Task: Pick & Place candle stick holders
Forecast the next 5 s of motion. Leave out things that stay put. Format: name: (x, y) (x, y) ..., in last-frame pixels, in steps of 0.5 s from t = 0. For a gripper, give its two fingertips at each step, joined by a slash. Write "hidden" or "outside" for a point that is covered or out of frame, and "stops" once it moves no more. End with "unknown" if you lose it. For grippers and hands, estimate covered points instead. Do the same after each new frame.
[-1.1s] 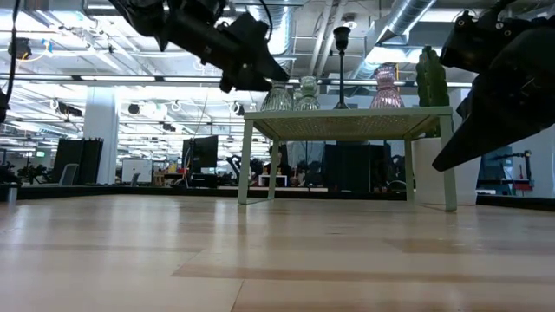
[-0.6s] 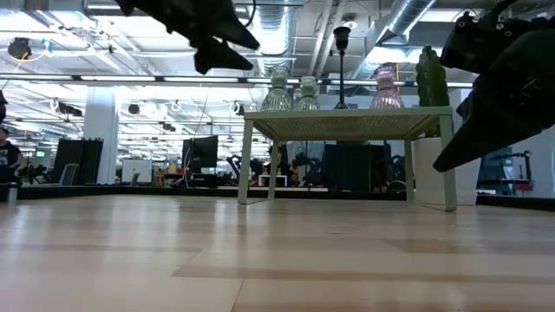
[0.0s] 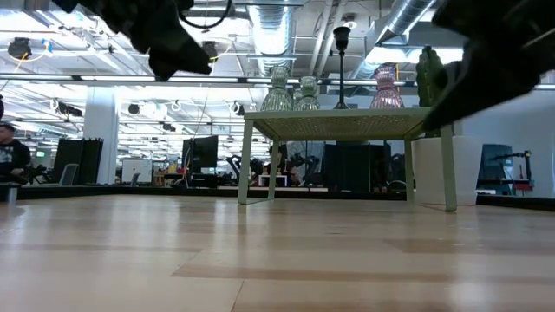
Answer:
robot's left gripper: (211, 73)/(209, 65) (228, 54)/(228, 54) outside outside outside outside outside outside outside (121, 21)/(121, 21) (127, 66)/(127, 66)
robot's right gripper: (424, 129)/(424, 129) (421, 76)/(421, 76) (426, 64)/(426, 64) (432, 48)/(432, 48) (447, 34)/(447, 34) (461, 23)/(461, 23) (475, 14)/(475, 14) (460, 30)/(460, 30) (470, 57)/(470, 57) (475, 56)/(475, 56) (475, 56)/(475, 56)

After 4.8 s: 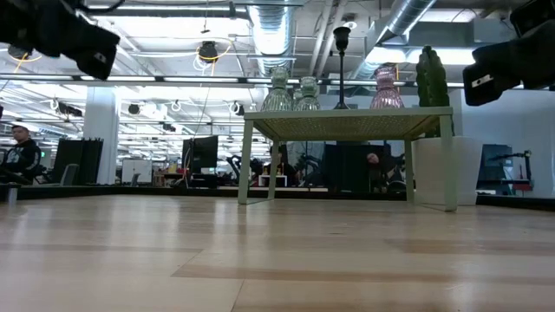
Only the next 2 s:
robot's left gripper: (123, 47)/(123, 46) (123, 86)/(123, 86) (118, 85)/(118, 84) stops

